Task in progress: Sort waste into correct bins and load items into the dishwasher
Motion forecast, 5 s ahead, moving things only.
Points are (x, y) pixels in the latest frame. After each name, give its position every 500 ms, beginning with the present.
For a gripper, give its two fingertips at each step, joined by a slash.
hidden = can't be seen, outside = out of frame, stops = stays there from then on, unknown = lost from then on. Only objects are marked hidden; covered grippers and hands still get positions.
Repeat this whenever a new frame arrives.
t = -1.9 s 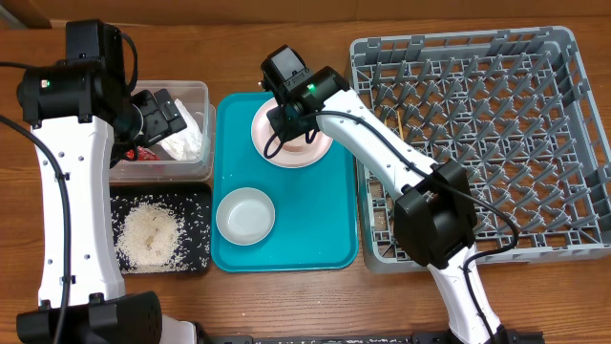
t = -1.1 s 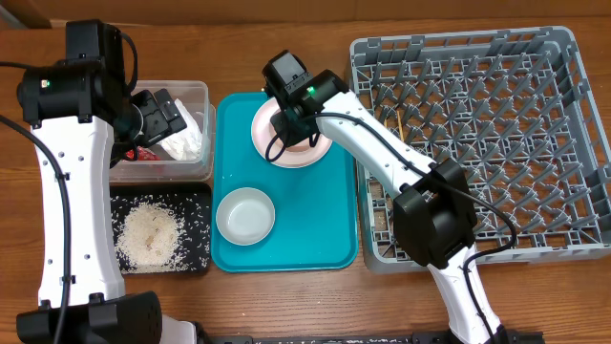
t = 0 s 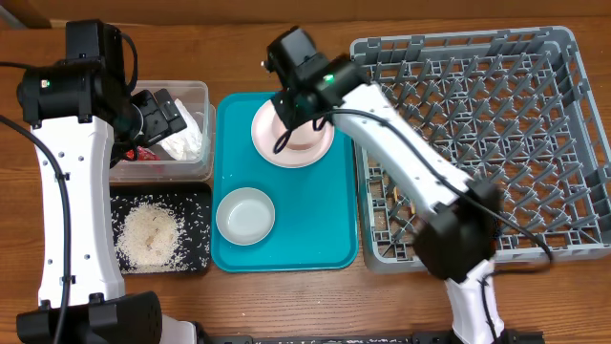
white cup: (292, 117) (370, 44) (390, 66) (388, 75) (387, 76) (384, 78) (382, 79) (385, 79) (388, 77) (388, 77) (396, 79)
robot's right gripper: (294, 104)/(294, 104) (371, 48)/(371, 48) (404, 68)/(404, 68) (394, 76)/(394, 76) (394, 77)/(394, 77) (390, 77)/(390, 77) (390, 82)/(390, 82) (390, 83)/(390, 83) (399, 73)/(399, 73) (394, 80)/(394, 80) (411, 86)/(411, 87)

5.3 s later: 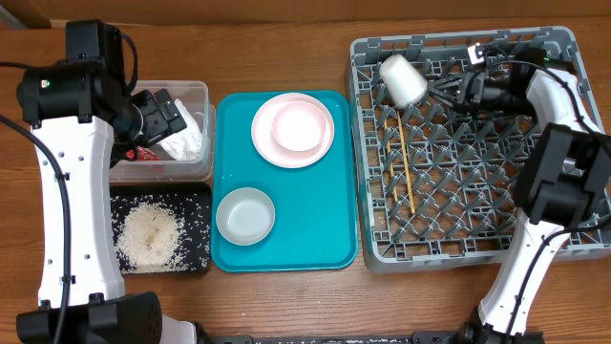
white cup: (403, 80) (410, 93) stops
small pink bowl: (298, 126) (298, 126) (298, 126) (298, 126) hidden (298, 126) (298, 126) (298, 126) (326, 127) (355, 127) (383, 128)
robot's right gripper: (429, 89)/(429, 92) (446, 90)/(452, 95) (386, 85)/(400, 82) (278, 130)/(291, 119) (275, 144)/(286, 134) (275, 150)/(286, 140) (287, 150)/(291, 146) (285, 152)/(285, 151) (294, 131)/(294, 131) (372, 114)/(372, 114) (389, 130)/(389, 130)

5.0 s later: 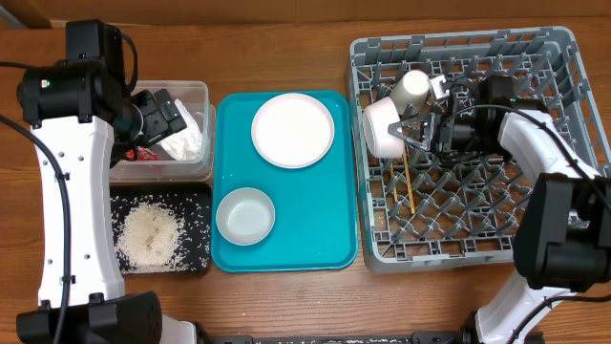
small pink bowl: (383, 128) (379, 116) (377, 114) (380, 117) (386, 127) (391, 141) (393, 147) stops
robot's right gripper: (389, 130)/(389, 130) (389, 113)/(389, 113) (382, 122)/(382, 122) (385, 121)/(385, 120) (394, 119)/(394, 118) (442, 109)/(443, 111) (450, 97)/(456, 99) (311, 157)/(319, 151) (246, 234)/(254, 219) (255, 218)/(255, 217) (262, 213)/(262, 212)

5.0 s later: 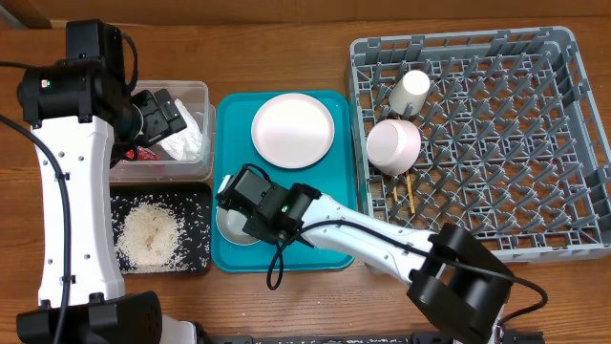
grey bowl: (245, 216) (278, 203) (305, 193) hidden hidden hidden hidden hidden hidden (376, 165) (388, 182)
robot's right gripper: (262, 213)/(262, 212) (308, 191)/(309, 190) (309, 190)/(312, 187) (287, 216)/(290, 212) (288, 222)/(291, 216) (290, 225)/(295, 219) (296, 228)/(299, 224) (295, 225)/(295, 225) (285, 213)/(285, 212) (372, 166)/(372, 166) (398, 182)/(398, 182)

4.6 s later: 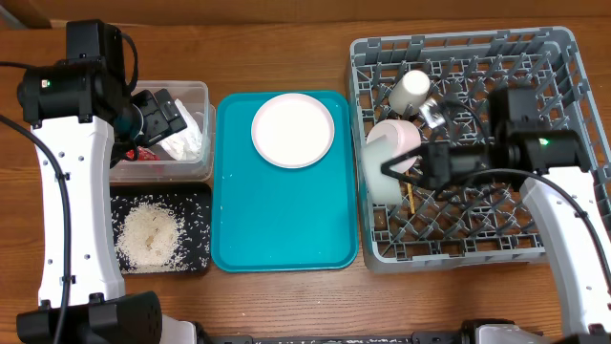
grey bowl: (381, 171) (390, 184) (389, 190) (399, 193) (410, 196) (416, 198) stops
robot's right gripper: (382, 170)/(382, 170) (397, 184)/(397, 184) (395, 189)/(395, 189) (409, 186)/(409, 186) (426, 180)/(429, 183) (437, 180)/(442, 183) (461, 145)/(466, 150) (424, 180)/(425, 180) (435, 188)/(437, 189) (419, 183)/(421, 183) (415, 200)/(418, 201)

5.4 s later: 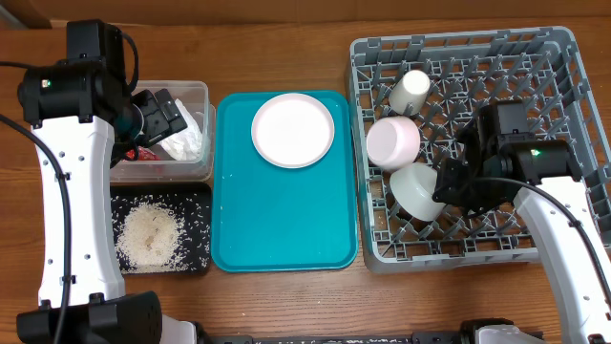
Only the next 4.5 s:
grey bowl: (418, 191) (408, 194) stops
pale pink plate: (292, 130) (292, 130) (292, 130) (292, 130) (292, 130) (292, 130) (291, 131) (287, 135) (274, 158) (274, 159)
robot's right gripper: (436, 192)/(441, 194) (427, 189)/(433, 190) (364, 184)/(372, 183) (316, 125)/(327, 122) (291, 159)/(293, 157) (277, 161)/(278, 160) (278, 156)/(278, 156) (272, 168)/(272, 168) (262, 179)/(262, 179) (273, 128)/(304, 112)

